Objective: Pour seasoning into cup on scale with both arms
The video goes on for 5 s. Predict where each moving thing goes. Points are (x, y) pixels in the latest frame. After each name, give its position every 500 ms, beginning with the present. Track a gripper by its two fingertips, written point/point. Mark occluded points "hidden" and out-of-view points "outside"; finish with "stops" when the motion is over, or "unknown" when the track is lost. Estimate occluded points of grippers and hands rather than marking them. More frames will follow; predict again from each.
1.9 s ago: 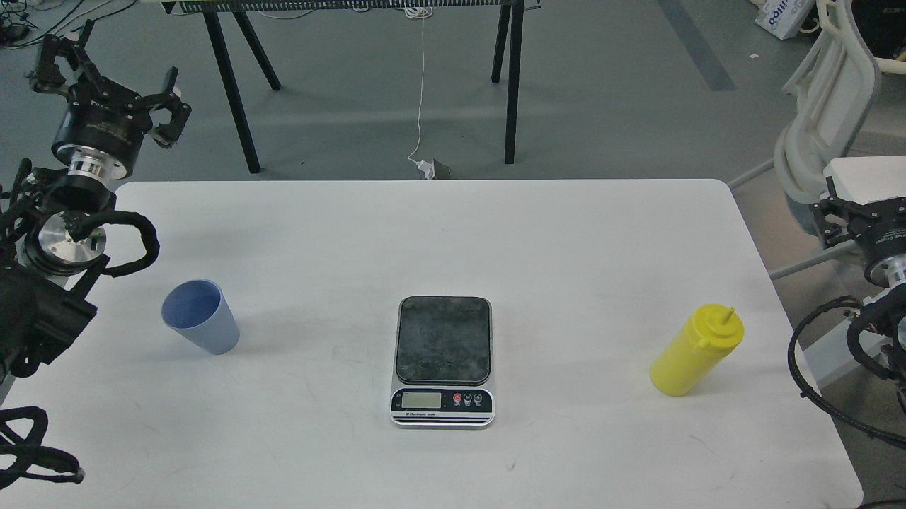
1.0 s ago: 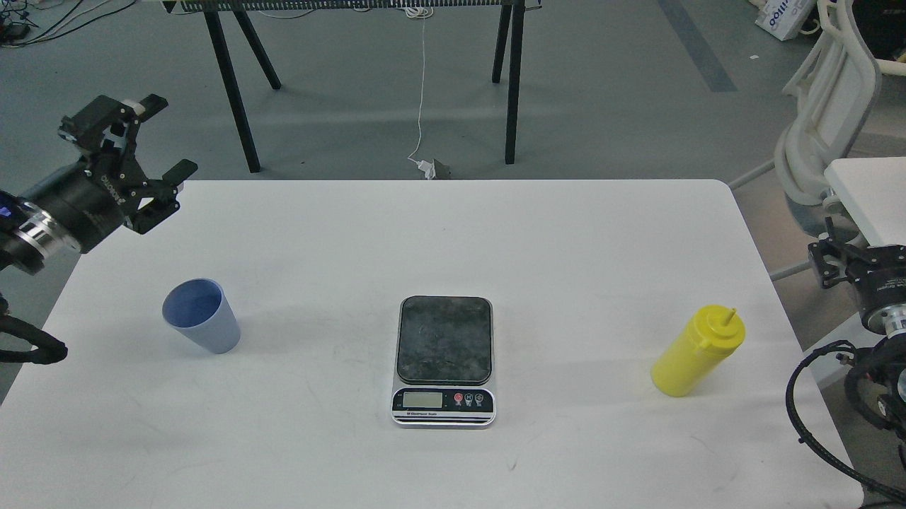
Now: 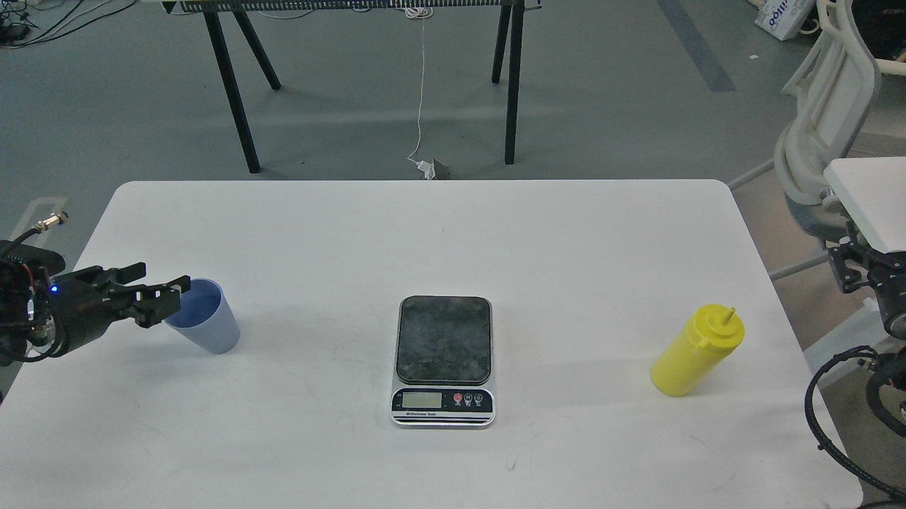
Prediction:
blue plastic cup: (201, 315) (220, 284) (250, 248) (401, 280) (428, 313) (440, 323) (447, 323) stops
robot's left gripper: (191, 285)/(155, 273) (190, 295)/(188, 294) (244, 217)/(242, 216) (406, 255)/(404, 253) (424, 291)/(422, 288) (443, 296)/(439, 292) (462, 314)/(441, 287) (480, 215)/(437, 201) outside outside outside/(195, 19)
robot's right gripper: outside/(859, 222) outside/(863, 222) outside/(874, 225) outside/(894, 238) outside outside outside outside outside/(886, 375) (874, 401)/(798, 423) (766, 399)/(702, 420)

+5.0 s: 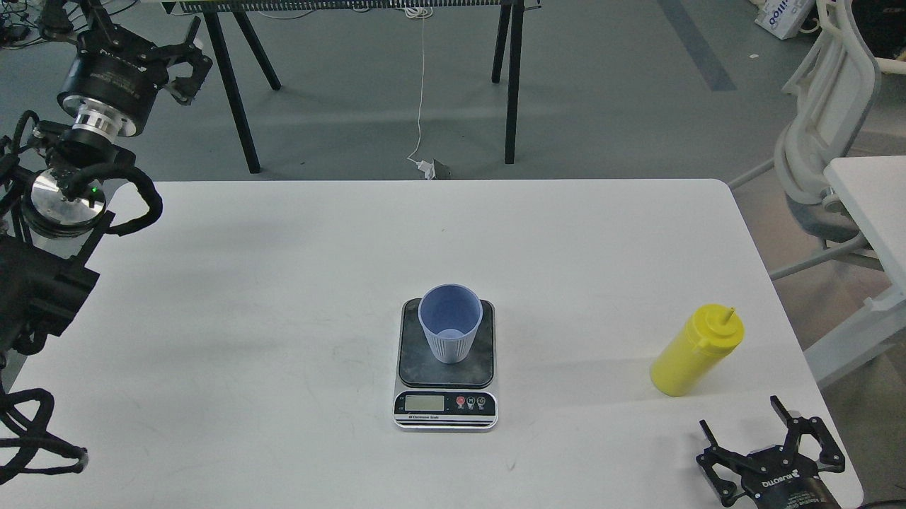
yellow squeeze bottle: (697, 351) (693, 347) (689, 343) (695, 341) (698, 335) (697, 332) (691, 206) (686, 77) (585, 97) (513, 144) (442, 192)
robot's left gripper: outside/(194, 19) outside/(172, 16) outside/(174, 23) outside/(173, 23) outside/(176, 25) outside/(177, 25) outside/(180, 24) (122, 1)/(198, 48) stops
robot's right gripper: (764, 399)/(700, 419) (716, 365)/(655, 386) (708, 350)/(647, 369) (724, 348)/(661, 365) (731, 329)/(670, 341) (703, 303)/(673, 308) (781, 177)/(753, 191) (687, 28)/(675, 52) (483, 132)/(496, 134) (418, 211)/(432, 202) (399, 211)/(413, 202)

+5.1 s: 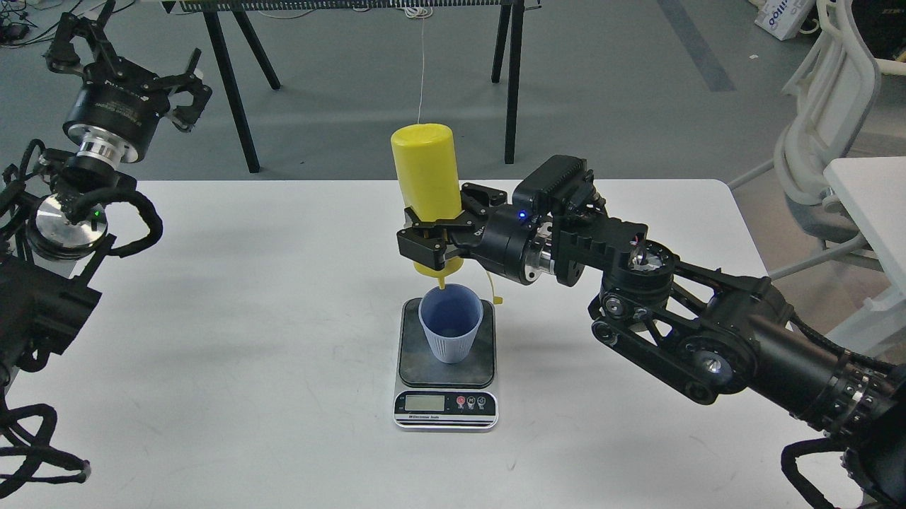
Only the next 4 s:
yellow squeeze bottle: (430, 199) (486, 166) (671, 112) (761, 191) (722, 278) (692, 335) stops
robot's left gripper: (119, 5)/(196, 51) outside/(199, 44) outside/(204, 47) outside/(178, 46) outside/(164, 42) outside/(178, 43) outside/(171, 41) outside/(173, 38) outside/(170, 31)
robot's right gripper: (399, 212)/(412, 203) (460, 141)/(471, 144) (664, 73)/(654, 93) (761, 173)/(740, 178) (707, 280)/(687, 282) (693, 312)/(658, 316) (718, 333)/(657, 339) (774, 394)/(711, 411) outside/(859, 248)

